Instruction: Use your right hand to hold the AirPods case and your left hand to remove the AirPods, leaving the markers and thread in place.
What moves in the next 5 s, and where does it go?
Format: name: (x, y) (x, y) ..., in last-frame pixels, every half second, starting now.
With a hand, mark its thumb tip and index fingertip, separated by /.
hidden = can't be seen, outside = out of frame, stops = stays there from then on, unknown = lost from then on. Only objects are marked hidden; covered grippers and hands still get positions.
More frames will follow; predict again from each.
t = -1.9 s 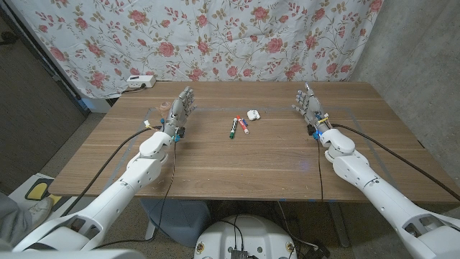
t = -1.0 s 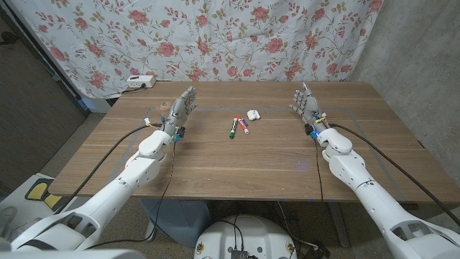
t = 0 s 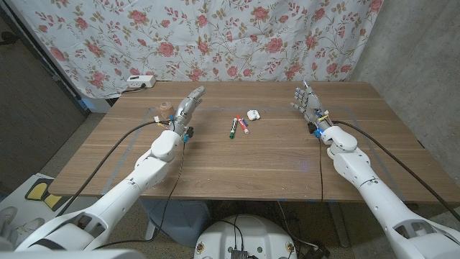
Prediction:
left robot hand: (202, 100)/(203, 86) (208, 87)/(204, 82) (216, 87)/(204, 79) (224, 88)/(208, 76) (229, 90)/(213, 74) (232, 93)/(216, 73) (234, 94)/(218, 73) (236, 97)/(223, 73) (239, 96)/(227, 71) (240, 98)/(232, 70) (240, 99)/(237, 72)

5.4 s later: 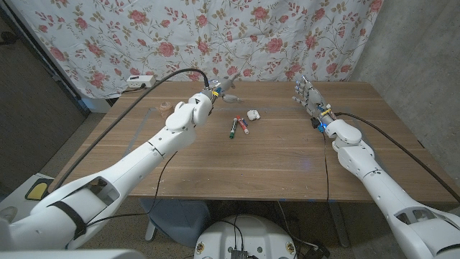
left robot hand: (239, 100)/(240, 73) (242, 101)/(243, 75) (245, 103)/(246, 77) (247, 104)/(248, 79) (249, 106)/(250, 81) (250, 109)/(251, 84) (252, 111)/(251, 85) (253, 113)/(251, 87) (254, 115)/(251, 90) (254, 117)/(252, 92) (254, 118)/(253, 94)

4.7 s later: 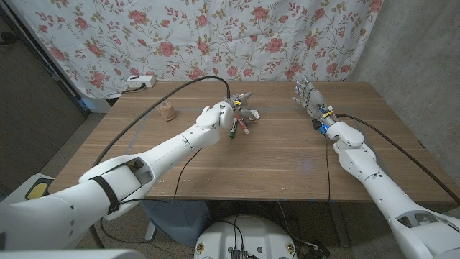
left robot hand: (254, 117)/(252, 93) (254, 118)/(253, 95) (255, 119)/(254, 96) (256, 120)/(256, 97) (257, 121)/(256, 98) (257, 121)/(257, 99) (257, 121)/(257, 99) (258, 121)/(258, 99) (259, 121)/(259, 99) (259, 121)/(260, 99) (260, 119)/(261, 96)

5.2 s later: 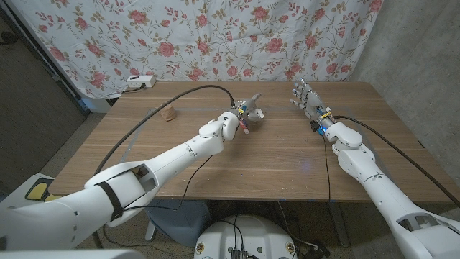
white AirPods case: (258, 114) (259, 108) (261, 101) (263, 94) (264, 89) (264, 85) (264, 83) (264, 80) (264, 78) stops
left robot hand: (261, 117)/(261, 94) (260, 111)/(259, 87) (260, 104)/(261, 80) (262, 97)/(262, 73) (263, 91)/(261, 68) (264, 88)/(259, 65) (264, 85)/(259, 64) (262, 82)/(257, 61) (263, 80)/(256, 60) stops
right robot hand: (290, 101)/(302, 79) (290, 101)/(302, 79) (290, 101)/(303, 79) (292, 101)/(305, 81) (292, 101)/(305, 80) (290, 101)/(304, 81) (289, 103)/(302, 82) (287, 104)/(300, 83) (286, 103)/(296, 83) (284, 103)/(291, 84) (283, 102)/(289, 83)

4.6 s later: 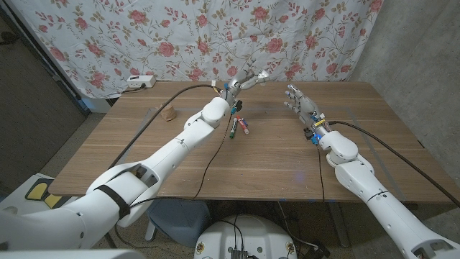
white AirPods case: (263, 76) (262, 75) (262, 75) (264, 74) (265, 73) (266, 73) (267, 73) (269, 74) (271, 75) (272, 76) (275, 77)
left robot hand: (262, 78)/(255, 59) (261, 76)/(253, 59) (261, 76)/(253, 59) (264, 74)/(254, 60) (266, 73)/(255, 61) (268, 73)/(255, 62) (269, 73)/(257, 63) (270, 74)/(258, 64) (272, 74)/(259, 65) (274, 75)/(261, 65) (276, 76)/(263, 66)
right robot hand: (284, 103)/(290, 84) (283, 101)/(289, 83) (280, 94)/(289, 80) (279, 93)/(292, 77) (280, 93)/(296, 76) (281, 93)/(300, 75) (280, 91)/(299, 74) (277, 90)/(297, 73) (274, 89)/(294, 71) (271, 89)/(292, 70) (270, 88)/(290, 68)

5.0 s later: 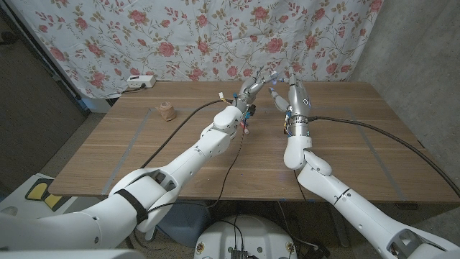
white AirPods case: (275, 77) (276, 78) (277, 79) (280, 81) (282, 82) (284, 83) (285, 84) (286, 85) (287, 86) (289, 87) (291, 88)
left robot hand: (276, 76)/(263, 66) (278, 77)/(265, 68) (280, 78)/(267, 69) (282, 78)/(270, 70) (285, 79)/(273, 72) (287, 80)/(274, 73) (288, 81)/(276, 74) (289, 82)/(276, 74) stops
right robot hand: (270, 88)/(290, 68) (268, 87)/(288, 66) (268, 86)/(288, 66) (270, 87)/(290, 68) (274, 89)/(292, 70) (277, 89)/(294, 72) (280, 90)/(295, 74) (282, 90)/(297, 75) (284, 91)/(299, 75) (286, 92)/(302, 76) (288, 92)/(305, 77)

